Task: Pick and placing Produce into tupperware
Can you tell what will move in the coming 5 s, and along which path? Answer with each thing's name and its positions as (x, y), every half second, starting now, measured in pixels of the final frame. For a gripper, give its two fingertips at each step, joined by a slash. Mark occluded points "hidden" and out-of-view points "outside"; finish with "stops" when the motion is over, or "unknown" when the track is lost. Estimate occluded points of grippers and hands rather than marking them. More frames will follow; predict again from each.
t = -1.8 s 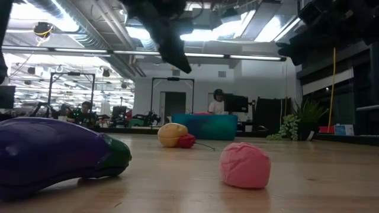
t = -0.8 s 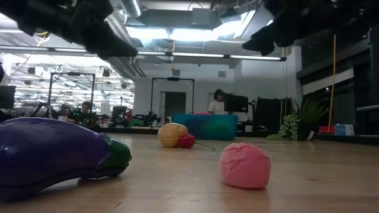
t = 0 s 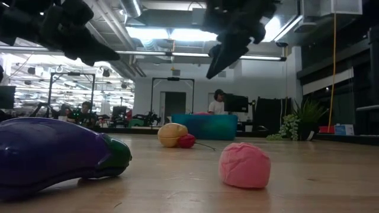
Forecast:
red toy cherry: (187, 141) (187, 141) (187, 141) (187, 141) (187, 141) (187, 141) (191, 141) (196, 141) (200, 141) stops
robot's left gripper: (119, 57)/(119, 57) (113, 72)/(113, 72) (112, 65)/(111, 65) (111, 65)/(111, 65) (111, 65)/(111, 65) (111, 66)/(111, 65) (111, 66)/(111, 65) (110, 68)/(110, 68) stops
robot's right gripper: (216, 72)/(209, 77) (185, 72)/(181, 77) (187, 96)/(178, 96) (181, 100)/(170, 99) (175, 114)/(165, 111) (176, 124)/(164, 121) (175, 124)/(164, 121) (180, 144)/(169, 139) (176, 144)/(167, 139) (170, 142)/(163, 138) (167, 141)/(165, 139)

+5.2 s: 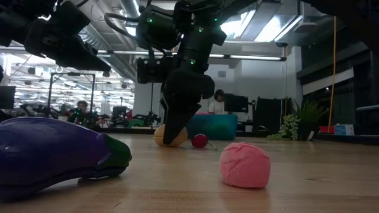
yellow toy potato: (171, 135) (190, 114) (209, 94) (226, 75) (238, 61) (252, 53) (264, 48) (270, 43) (264, 43) (247, 56) (232, 71)
robot's left gripper: (110, 70)/(109, 69) (109, 70)/(109, 69) (109, 70)/(109, 70) (109, 70)/(109, 70) (111, 68)/(110, 68) (111, 68)/(110, 67) (111, 68)/(110, 67) (112, 66)/(111, 65) (113, 61)/(113, 61) stops
robot's right gripper: (167, 141)/(166, 139) (174, 132)/(175, 132) (198, 102)/(201, 103) (227, 82)/(230, 81) (227, 57)/(231, 63) (243, 49)/(244, 56) (257, 40)/(254, 49) (266, 34)/(257, 44) (259, 35)/(252, 43) (244, 51)/(238, 59) (218, 68)/(216, 75)

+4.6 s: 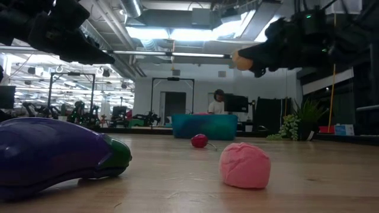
yellow toy potato: (243, 60) (229, 74) (216, 89) (218, 95) (208, 103) hidden hidden hidden hidden hidden hidden
robot's left gripper: (114, 62)/(113, 61) (113, 62)/(113, 62) (114, 62)/(112, 62) (114, 62)/(112, 62) (113, 62)/(113, 62) (112, 65)/(111, 65) (113, 65)/(111, 65) (113, 65)/(111, 64) (112, 65)/(112, 64) (117, 53)/(117, 53) (116, 49)/(115, 48)
robot's right gripper: (238, 54)/(232, 61) (213, 74)/(213, 80) (206, 88)/(211, 90) (210, 95)/(213, 97) (201, 104)/(204, 106) (203, 114)/(206, 116) (204, 115)/(207, 117) (203, 113)/(209, 118) (211, 85)/(215, 91) (232, 61)/(233, 71) (247, 47)/(240, 64)

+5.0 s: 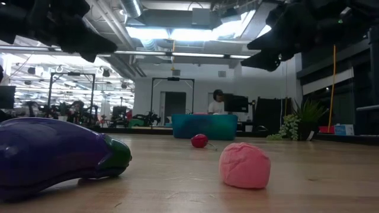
robot's left gripper: (116, 49)/(115, 48) (118, 44)/(109, 33) (120, 23)/(108, 9) outside outside (22, 74)/outside (62, 83)/(61, 50) (86, 74)/(95, 32) (78, 113)/(87, 79) (81, 114)/(92, 81) (62, 167)/(73, 151)
robot's right gripper: (247, 47)/(240, 64) (250, 40)/(241, 59) (255, 43)/(244, 61) (269, 30)/(249, 54) outside/(266, 34) outside/(271, 30) outside/(272, 32) stops

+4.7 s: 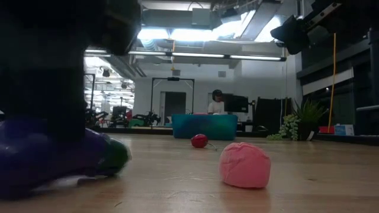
purple toy eggplant: (53, 155) (52, 153) (51, 152) (51, 146) (60, 124) (76, 86) (113, 3) (118, 4) (146, 20) (173, 36) (194, 53)
robot's left gripper: (69, 148)/(79, 127) (61, 168)/(70, 153) (53, 170)/(44, 168) (52, 178)/(45, 181) (52, 174)/(44, 177) (84, 104)/(79, 98) (128, 7)/outside (124, 19)/(124, 11) (159, 29)/(158, 19) (188, 49)/(187, 43) (204, 59)/(203, 55)
robot's right gripper: outside/(273, 33) outside/(273, 34) outside/(273, 34) outside/(273, 34) outside/(273, 34) outside/(274, 37) outside/(276, 39) outside/(281, 33) outside/(286, 29) outside/(281, 23) (305, 3)/(266, 33)

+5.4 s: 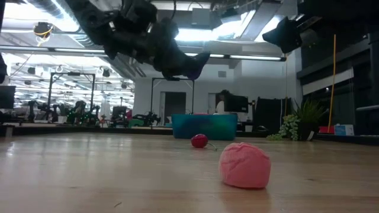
purple toy eggplant: (191, 66) (184, 73) (184, 78) (188, 91) (192, 104) (193, 111) (193, 117) hidden hidden hidden hidden
robot's left gripper: (200, 71)/(199, 67) (191, 78)/(191, 75) (189, 82)/(189, 80) (195, 100)/(196, 98) (196, 110)/(197, 109) (191, 115)/(192, 114) (194, 114)/(195, 114) (194, 100)/(195, 99) (193, 93)/(194, 91) (190, 67)/(189, 62) (160, 49)/(155, 43)
robot's right gripper: (300, 9)/(264, 37) (294, 15)/(261, 41) (269, 31)/(249, 49) (271, 40)/(252, 56) (271, 40)/(252, 56) (271, 40)/(252, 57) (272, 40)/(252, 57) (272, 40)/(252, 57) (273, 38)/(253, 57) (270, 37)/(253, 59) (265, 22)/(247, 45)

